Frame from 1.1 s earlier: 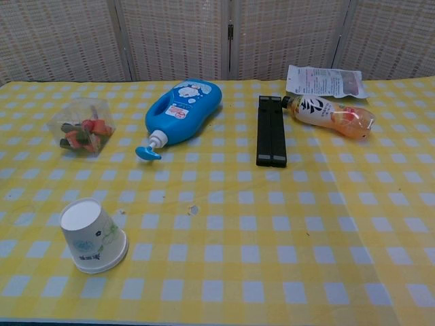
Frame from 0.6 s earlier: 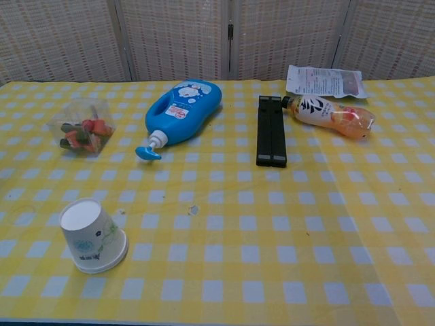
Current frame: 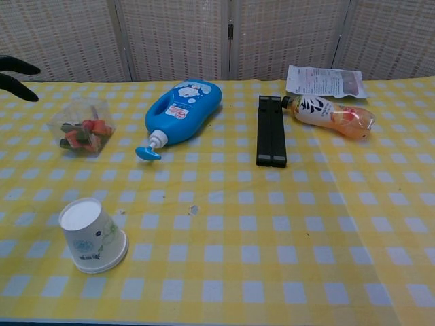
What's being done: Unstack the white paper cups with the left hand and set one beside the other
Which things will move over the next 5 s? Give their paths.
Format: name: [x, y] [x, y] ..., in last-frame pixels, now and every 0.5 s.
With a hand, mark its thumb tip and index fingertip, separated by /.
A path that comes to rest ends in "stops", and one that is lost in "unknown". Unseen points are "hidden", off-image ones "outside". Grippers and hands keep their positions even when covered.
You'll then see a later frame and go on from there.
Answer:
white paper cup with green and blue flowers: [92, 234] [92, 234] [92, 234] [92, 234] [92, 234] [92, 234] [90, 234] [85, 211] [74, 183] [44, 171] [28, 199]
left robot hand: [0, 146]/[38, 100] [56, 220]/[120, 181] [71, 231]/[130, 199] [56, 237]/[116, 206] [57, 232]/[115, 201] [57, 231]/[111, 203] [58, 228]/[102, 205] [50, 203]/[94, 180] [35, 173]/[82, 149] [5, 161]/[51, 137] [0, 193]/[35, 169]

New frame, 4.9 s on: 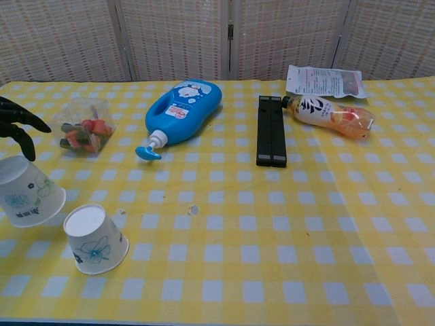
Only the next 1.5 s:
white paper cup with green and blue flowers: [26, 192] [33, 231] [41, 234] [39, 240]
left robot hand: [0, 185]/[33, 161] [0, 224]/[45, 200] [8, 229]/[53, 205] [6, 231]/[69, 190]

